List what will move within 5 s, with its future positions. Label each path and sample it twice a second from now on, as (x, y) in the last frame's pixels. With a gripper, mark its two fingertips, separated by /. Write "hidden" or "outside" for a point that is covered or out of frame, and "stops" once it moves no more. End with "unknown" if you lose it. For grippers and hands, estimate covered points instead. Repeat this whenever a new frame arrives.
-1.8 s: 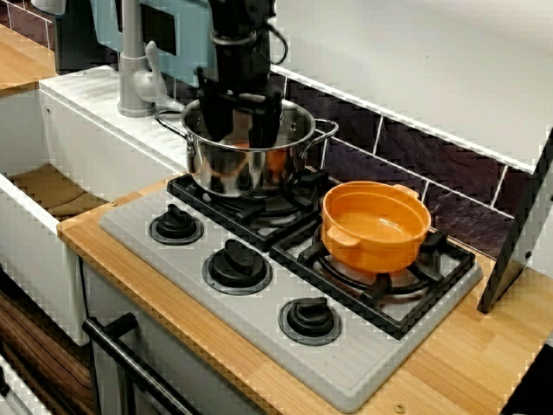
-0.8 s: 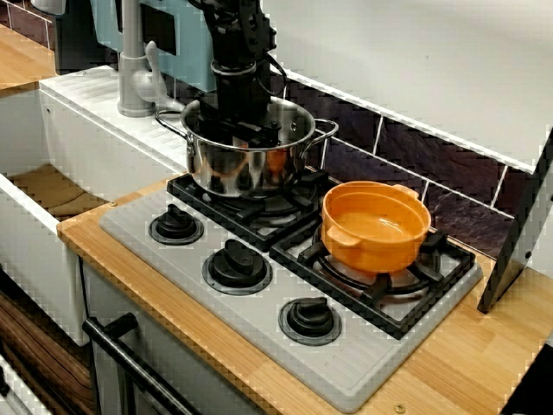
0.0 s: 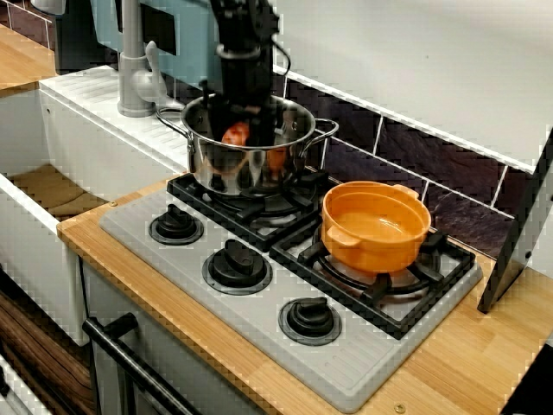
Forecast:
orange and white toy sushi: (236, 138) (216, 103) (196, 68) (181, 40) hidden hidden hidden hidden hidden hidden hidden
black robot gripper: (222, 144)/(255, 153) (201, 111)/(236, 120) (180, 78)/(217, 86) (159, 51)/(198, 59) (141, 47)/(182, 55) (124, 44)/(165, 51) (131, 49)/(173, 55) (173, 67)/(213, 73) (202, 83)/(240, 90) (237, 123)/(280, 138) (251, 149)/(295, 169)

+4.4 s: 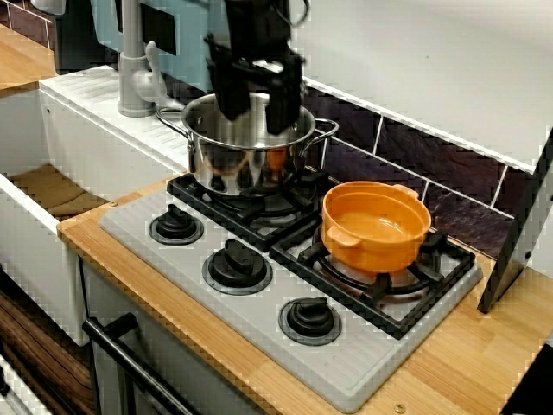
orange plastic pot: (375, 226) (375, 226) (375, 226) (375, 226) (375, 226) (375, 226) (371, 220) (363, 206) (368, 186) (371, 158) (368, 132)
black robot gripper: (234, 118)/(277, 132) (248, 144)/(292, 163) (262, 170)/(307, 194) (278, 184)/(332, 195) (297, 176)/(354, 188) (293, 202)/(346, 214) (301, 213)/(333, 223) (310, 206)/(323, 209) (312, 185)/(326, 188) (312, 158)/(327, 160) (308, 134)/(323, 137)

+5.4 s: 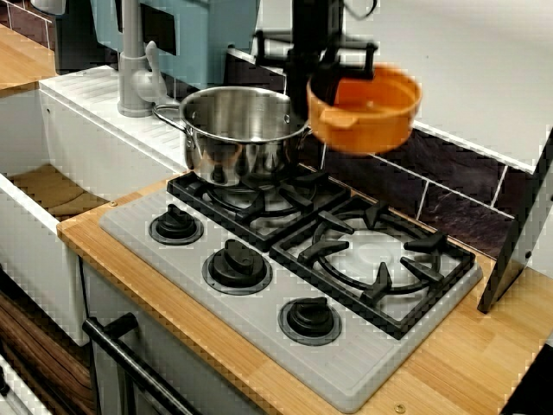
orange plastic pot: (364, 108) (364, 74) (347, 66) (324, 51) (303, 39) (284, 43) (274, 37) (271, 30) (268, 26) stops
black robot gripper: (303, 112)/(318, 114) (305, 79)/(319, 82) (290, 70)/(305, 73) (267, 56)/(282, 58) (246, 41)/(261, 44) (228, 45)/(243, 48) (219, 39)/(233, 42) (216, 29)/(230, 34) (213, 24)/(227, 29) stops

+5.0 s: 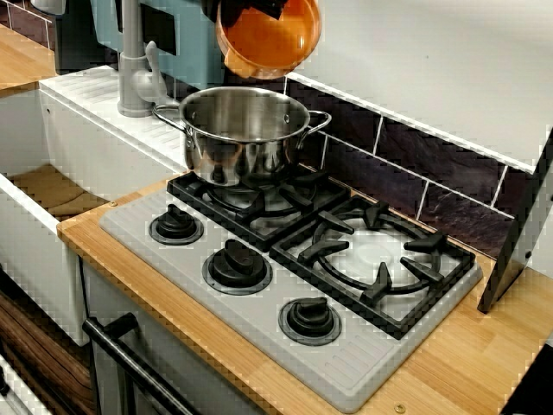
orange plastic pot: (268, 26) (271, 30) (274, 34) (277, 40) (298, 58) (322, 86) (344, 116) (362, 146) (364, 170) (366, 195) (367, 210)
black robot gripper: (213, 21)/(227, 26) (217, 27)/(230, 32) (221, 35)/(235, 40) (226, 46)/(241, 48) (246, 63)/(261, 66) (268, 90)/(283, 93) (289, 120)/(303, 123) (306, 148)/(320, 151) (308, 169)/(323, 173) (310, 191)/(325, 195) (312, 205)/(326, 209)

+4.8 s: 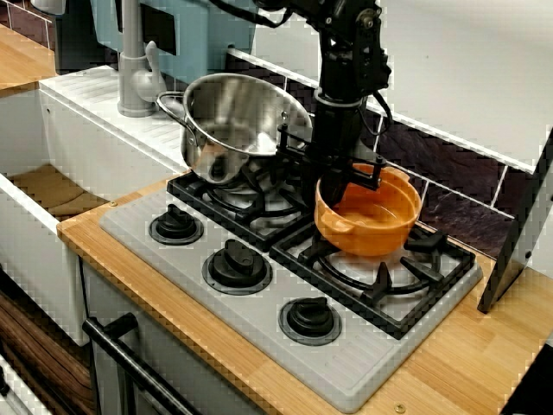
orange plastic pot: (367, 209) (367, 212) (374, 214) (377, 223) stops
black robot gripper: (312, 204)/(327, 207) (311, 206)/(326, 210) (317, 207)/(332, 212) (316, 203)/(346, 213) (304, 179)/(346, 192) (290, 151)/(343, 165) (280, 130)/(335, 141) (266, 100)/(320, 110) (259, 100)/(311, 110) (256, 110)/(306, 121) (263, 121)/(313, 132)

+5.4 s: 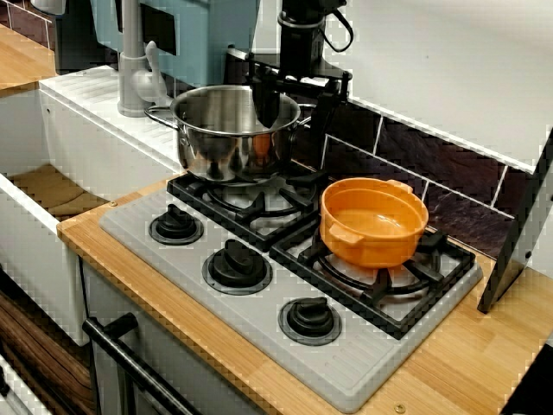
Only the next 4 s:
stainless steel pot: (234, 134) (233, 134) (233, 133) (239, 140) (247, 150) (251, 156) stops
black robot gripper: (268, 126)/(318, 137) (279, 131)/(305, 136) (284, 131)/(298, 135) (292, 143)/(306, 146) (301, 154)/(315, 158) (297, 155)/(331, 163) (289, 149)/(342, 160) (289, 141)/(343, 151) (289, 130)/(344, 138)

